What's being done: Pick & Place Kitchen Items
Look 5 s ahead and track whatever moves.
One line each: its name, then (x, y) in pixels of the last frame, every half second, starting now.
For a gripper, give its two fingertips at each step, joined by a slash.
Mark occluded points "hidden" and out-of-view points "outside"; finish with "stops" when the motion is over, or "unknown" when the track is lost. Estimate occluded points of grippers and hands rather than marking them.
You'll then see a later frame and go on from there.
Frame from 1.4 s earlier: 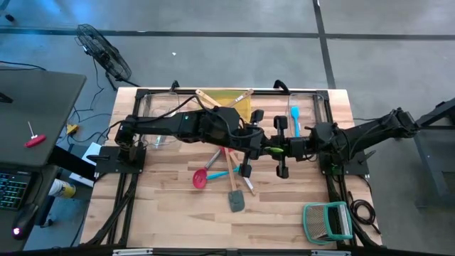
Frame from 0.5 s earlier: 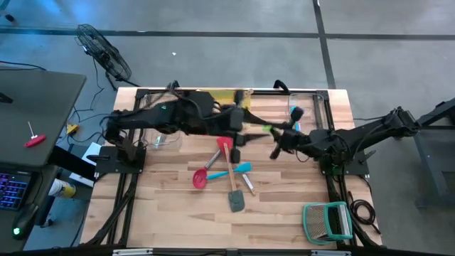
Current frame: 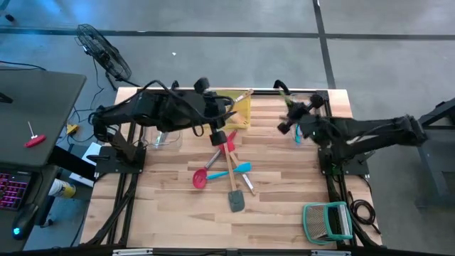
green silicone spatula: (289, 103) (293, 109) (298, 115) (303, 122) (306, 129) (305, 132) stops
robot's left gripper: (235, 102)/(237, 110) (222, 109)/(225, 117) (220, 118)/(222, 125) (219, 119)/(221, 126) (217, 120)/(219, 126) (217, 120)/(219, 126) (217, 121)/(219, 128) (209, 123)/(212, 130) (200, 135)/(202, 142) (174, 136)/(176, 141) (175, 145)/(177, 151)
robot's right gripper: (285, 100)/(285, 100) (297, 101)/(297, 101) (295, 110)/(295, 110) (300, 121)/(300, 121) (306, 128)/(306, 128) (305, 129)/(307, 128) (299, 127)/(306, 122) (285, 122)/(290, 118) (290, 150)/(282, 141) (261, 177)/(257, 167) (236, 183)/(239, 173)

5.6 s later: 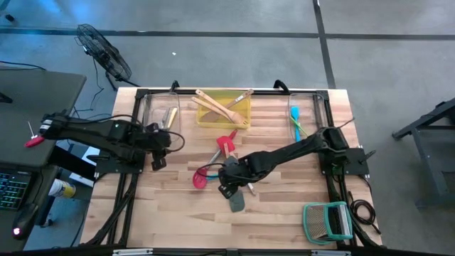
gray spatula with wooden handle: (232, 181) (232, 181) (232, 181) (232, 181) (230, 181) (229, 182) (221, 178) (227, 163) (250, 137) (280, 102) (300, 102)
robot's left gripper: (170, 146)/(171, 152) (171, 148)/(172, 154) (173, 148)/(174, 154) (173, 148)/(174, 154) (173, 148)/(174, 154) (173, 148)/(174, 154) (174, 151)/(175, 156) (181, 154)/(181, 159) (193, 150)/(192, 156) stops
robot's right gripper: (229, 186)/(236, 180) (230, 184)/(237, 178) (230, 184)/(237, 178) (230, 185)/(237, 179) (234, 183)/(236, 181) (229, 184)/(231, 183) (218, 182)/(220, 180) (220, 166)/(222, 164) (245, 138)/(248, 136) (282, 111)/(285, 109) (299, 103)/(302, 102)

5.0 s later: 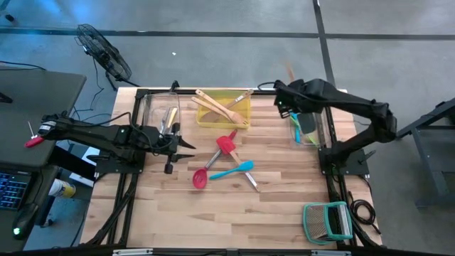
green silicone spatula: (304, 133) (304, 133) (304, 133) (303, 133) (301, 133) (299, 134) (298, 135) (297, 136) (292, 138) (288, 140) (288, 140)
gray spatula with wooden handle: (300, 102) (304, 108) (307, 114) (306, 117) (303, 119) (295, 119) (291, 120) (292, 122) (288, 122) stops
clear plastic container: (306, 119) (306, 119) (306, 120) (305, 121) (304, 122) (302, 123) (301, 125) (300, 125) (296, 126) (293, 127) (293, 127)
robot's right gripper: (299, 103)/(302, 102) (302, 114)/(305, 114) (308, 115)/(310, 115) (307, 121)/(310, 120) (304, 122)/(307, 121) (295, 121)/(298, 120) (291, 125)/(293, 124) (291, 131)/(295, 130) (284, 130)/(296, 127) (277, 126)/(288, 123) (275, 127)/(286, 123)

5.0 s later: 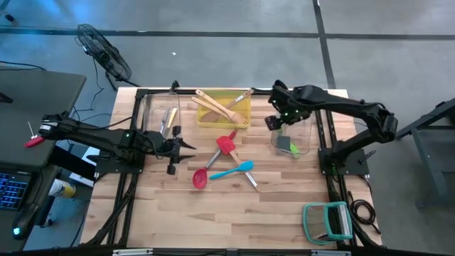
blue silicone spoon: (232, 170) (232, 170) (232, 170) (232, 170) (232, 170) (232, 170) (232, 170) (232, 171) (233, 171) (268, 136) (295, 111)
robot's left gripper: (196, 150)/(196, 156) (197, 147)/(197, 154) (199, 155)/(198, 161) (205, 170)/(204, 176) stops
robot's right gripper: (275, 127)/(286, 123) (241, 162)/(238, 152) (233, 173)/(232, 159) (234, 177)/(231, 166) (235, 177)/(232, 166) (236, 175)/(233, 166) (237, 172)/(236, 169) (235, 172)/(235, 172) (234, 173)/(234, 172) (267, 127)/(267, 126) (297, 115)/(298, 115)

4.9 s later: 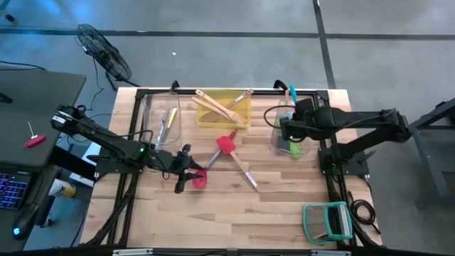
blue silicone spoon: (296, 107) (291, 126) (290, 129) (290, 129) (289, 129) (287, 132) stops
robot's left gripper: (205, 170)/(204, 177) (202, 171)/(201, 177) (201, 171)/(200, 177) (202, 166)/(201, 172) (204, 162)/(204, 168) (203, 158)/(203, 164) (204, 154)/(204, 160) (204, 152)/(205, 158) stops
robot's right gripper: (297, 112)/(298, 111) (291, 126)/(292, 126) (289, 129)/(290, 129) (289, 130)/(290, 130) (287, 130)/(288, 130) (285, 132)/(288, 132) (279, 129)/(289, 128) (274, 124)/(285, 120) (267, 127)/(268, 116) (269, 121)/(271, 105) (258, 123)/(258, 107)

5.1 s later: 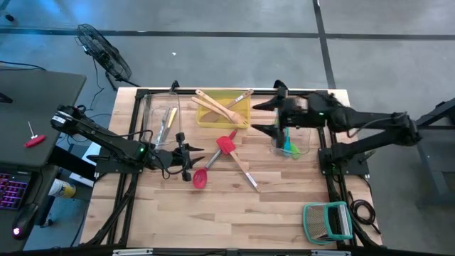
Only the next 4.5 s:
robot's right gripper: (252, 124)/(253, 107) (238, 127)/(243, 113) (234, 142)/(239, 129) (235, 156)/(241, 144) (235, 166)/(240, 154) (232, 168)/(238, 156) (232, 166)/(239, 155) (233, 166)/(240, 156) (235, 162)/(239, 157) (237, 158)/(238, 156)

